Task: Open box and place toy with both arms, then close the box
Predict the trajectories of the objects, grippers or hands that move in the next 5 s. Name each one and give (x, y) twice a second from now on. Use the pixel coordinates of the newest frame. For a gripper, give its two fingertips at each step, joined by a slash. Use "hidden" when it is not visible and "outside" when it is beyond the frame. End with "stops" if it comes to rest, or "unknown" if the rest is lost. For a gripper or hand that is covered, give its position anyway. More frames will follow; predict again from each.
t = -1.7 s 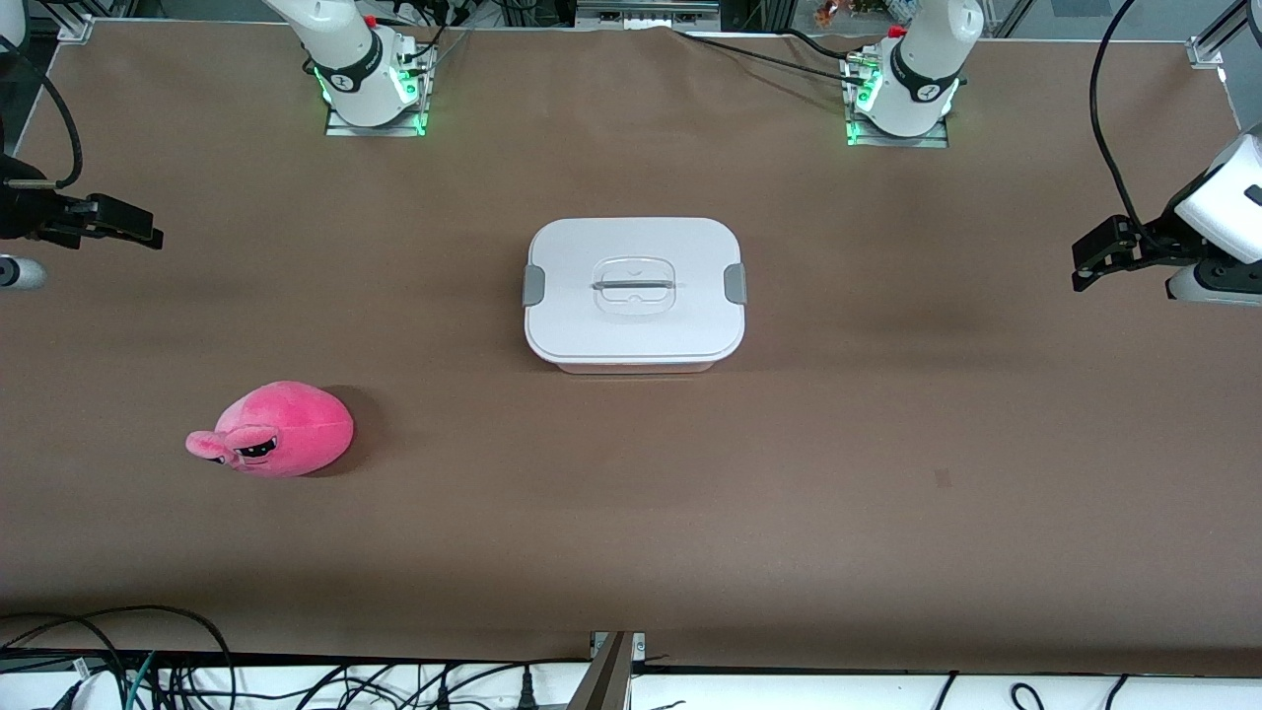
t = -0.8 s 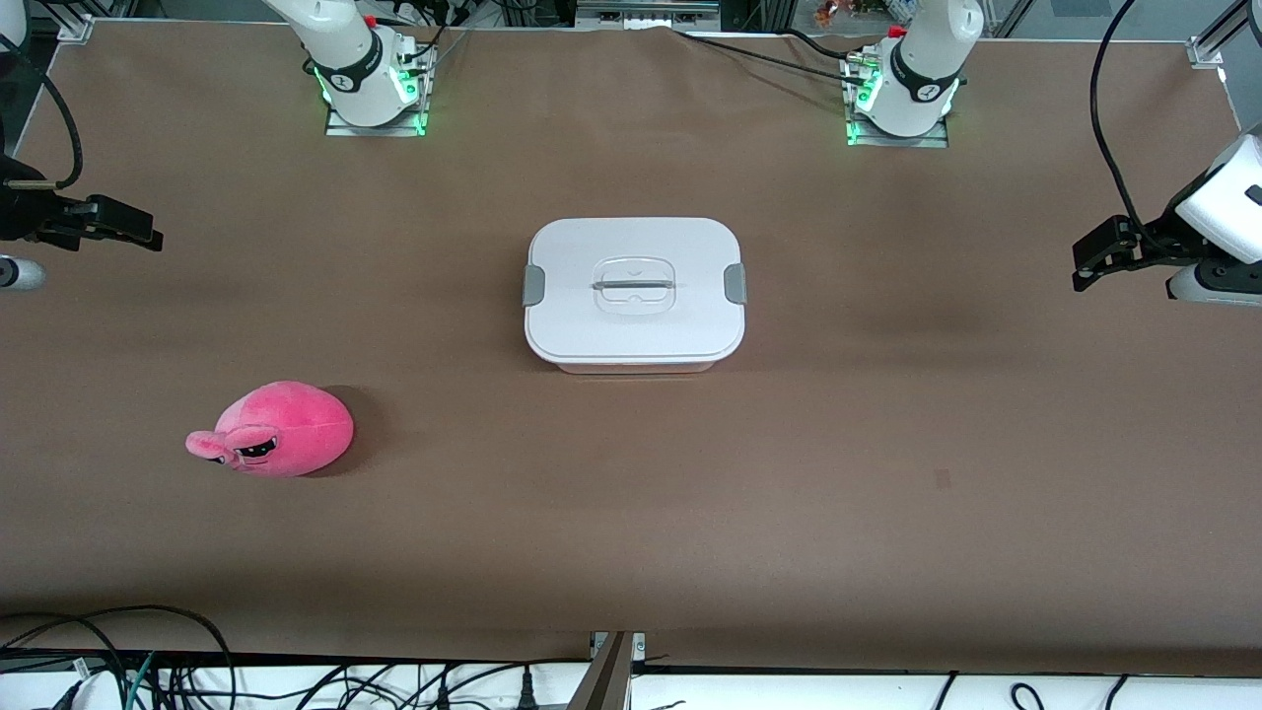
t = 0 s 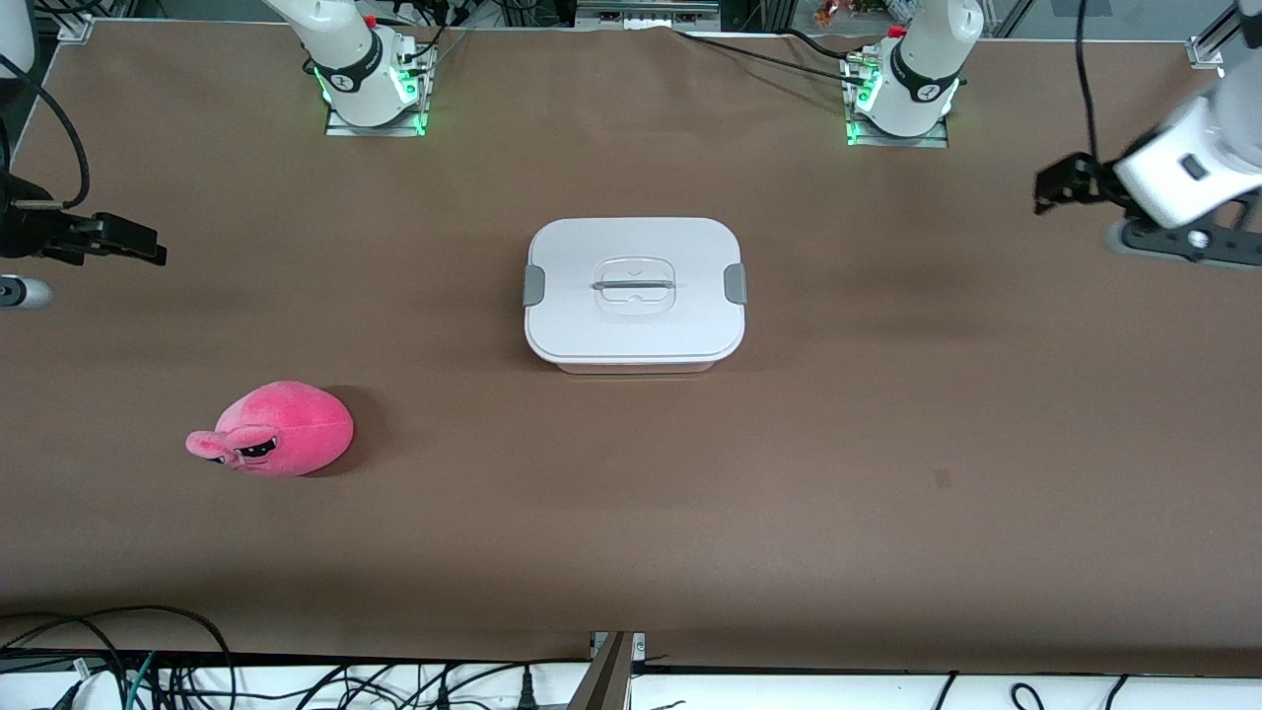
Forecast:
white box lid: (635, 290) (635, 290) (635, 290) (635, 290) (635, 290) (634, 290) (634, 273) (681, 267) (796, 279) (881, 286) (893, 288)
pink plush toy: (276, 428) (276, 428) (276, 428) (276, 430) (277, 433) (280, 435) (285, 436) (300, 410) (368, 354) (467, 310) (511, 286)
robot's left gripper: (1043, 206)/(1126, 217) (932, 170)/(1001, 204) (798, 236)/(832, 291) (649, 228)/(664, 286) (635, 261)/(645, 311) (638, 284)/(640, 293) (635, 271)/(635, 275) (673, 243)/(673, 247) (824, 273)/(823, 278) (916, 290)/(915, 295) (915, 289)/(914, 294)
robot's right gripper: (85, 258)/(160, 258) (119, 325)/(190, 326) (154, 390)/(220, 390) (184, 421)/(248, 420) (207, 435)/(268, 433) (227, 441)/(265, 440) (249, 442)/(259, 442) (261, 424)/(265, 423) (336, 359)/(340, 357) (466, 301)/(470, 299) (521, 272)/(524, 270)

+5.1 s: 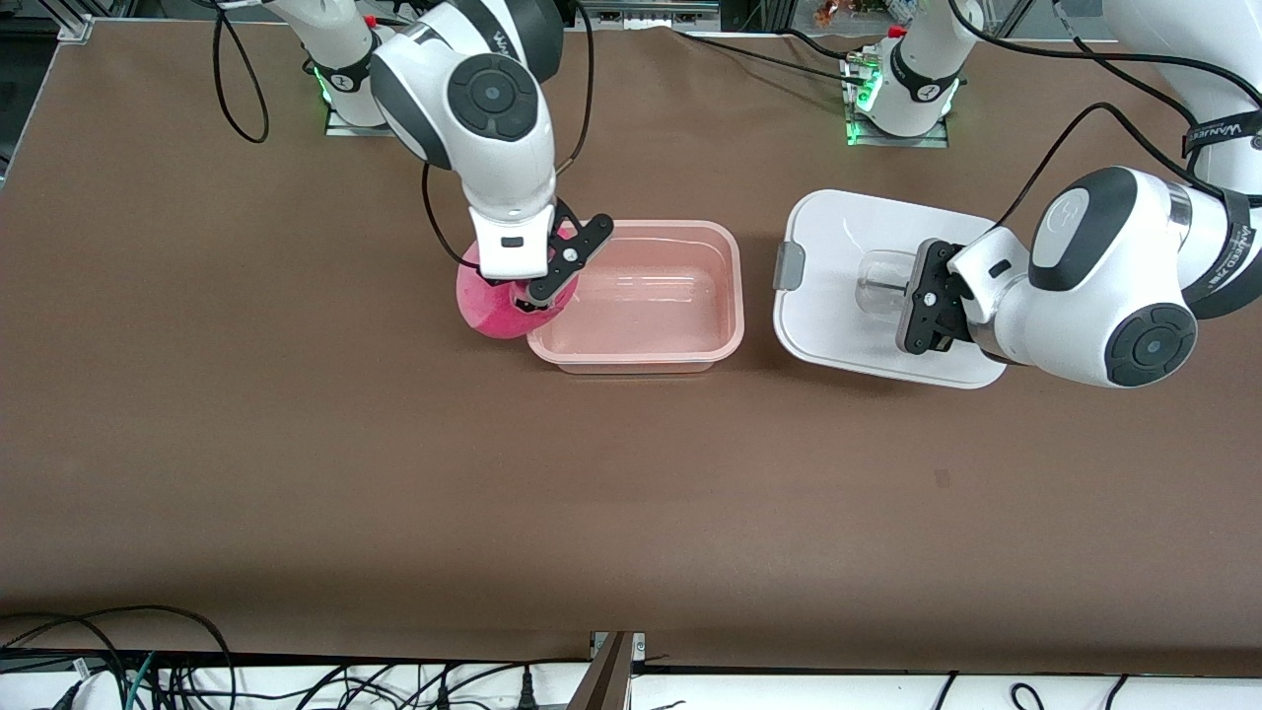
white box lid: (893, 288) (893, 288) (893, 288) (811, 274) (716, 270) (656, 288) (643, 290) stops
pink plush toy: (515, 284) (557, 274) (617, 303) (617, 305) (615, 306) hidden hidden hidden hidden hidden hidden
robot's left gripper: (915, 289)/(914, 294) (914, 289)/(913, 294) (914, 289)/(913, 294) (889, 281)/(888, 286) (723, 261)/(723, 266) (661, 282)/(661, 286) (651, 279)/(651, 283) (643, 280)/(643, 284) stops
robot's right gripper: (526, 271)/(529, 269) (576, 270)/(598, 251) (563, 233)/(623, 197) (375, 314)/(454, 295) (177, 354)/(259, 357) (87, 320)/(164, 332) (86, 271)/(159, 284) (88, 256)/(164, 268) (73, 229)/(152, 235) (85, 238)/(162, 244) (85, 239)/(162, 245)

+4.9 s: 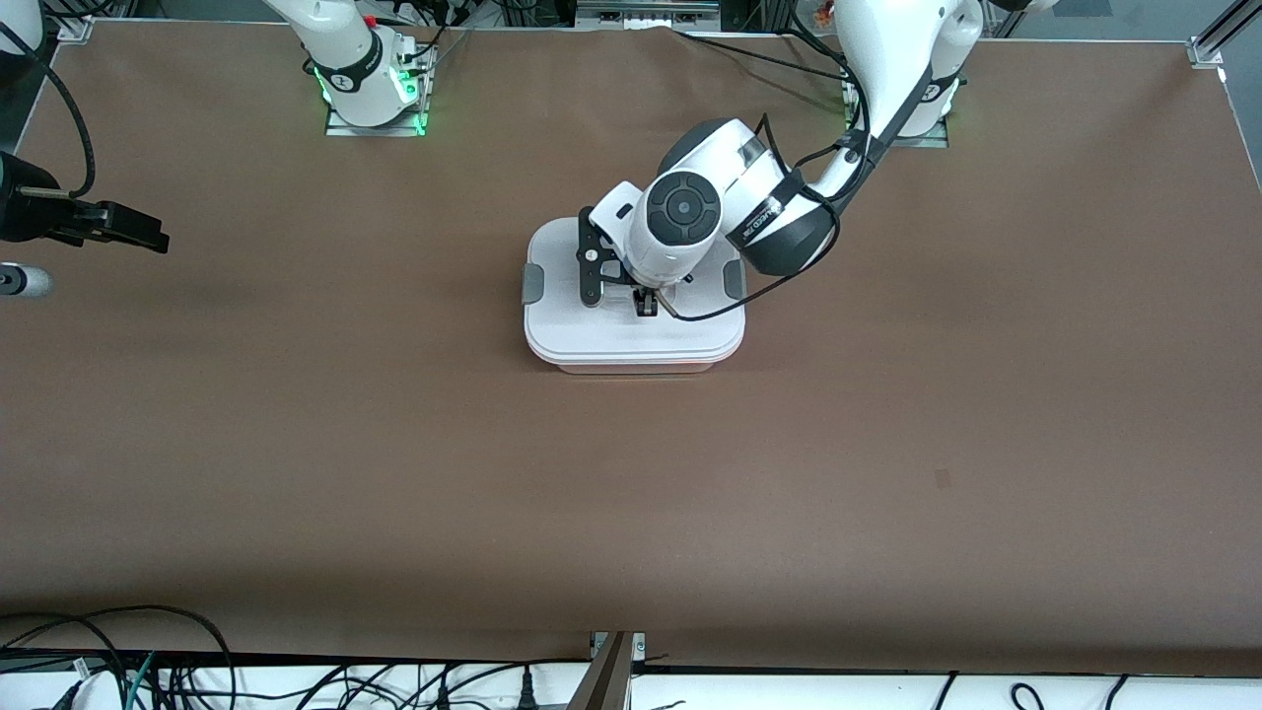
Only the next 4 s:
robot's left gripper: (638, 282)/(638, 286) (638, 285)/(639, 289) (637, 267)/(640, 306) (755, 234)/(787, 295) (907, 259)/(969, 312) (1038, 284)/(1125, 326) (1068, 272)/(1157, 277) (1056, 261)/(1141, 263) (1048, 256)/(1132, 260)

